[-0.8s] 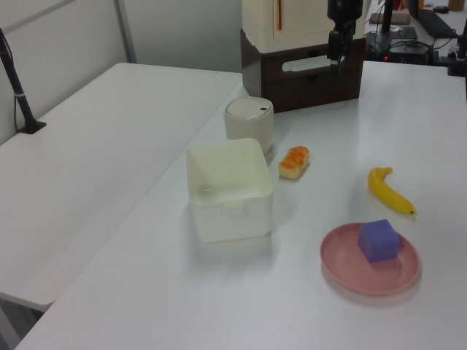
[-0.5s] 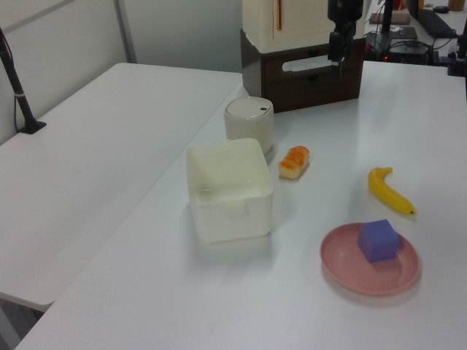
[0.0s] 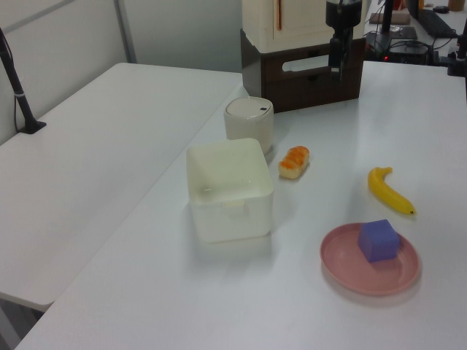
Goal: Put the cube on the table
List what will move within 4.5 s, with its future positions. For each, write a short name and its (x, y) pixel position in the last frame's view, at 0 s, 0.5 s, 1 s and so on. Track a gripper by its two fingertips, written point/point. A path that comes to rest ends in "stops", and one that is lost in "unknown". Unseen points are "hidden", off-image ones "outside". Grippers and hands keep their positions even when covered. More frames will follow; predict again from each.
purple cube: (379, 241) (379, 241) (379, 241) (376, 240) (368, 232) (348, 195) (330, 166) (322, 159) stops
gripper: (344, 63)/(336, 80) (341, 87)/(338, 105) (359, 164)/(370, 188) (378, 220)/(397, 248) (374, 224)/(385, 240) (353, 184)/(359, 199) (340, 138)/(339, 152) (332, 87)/(327, 105) (345, 47)/(335, 64) (354, 41)/(342, 54)

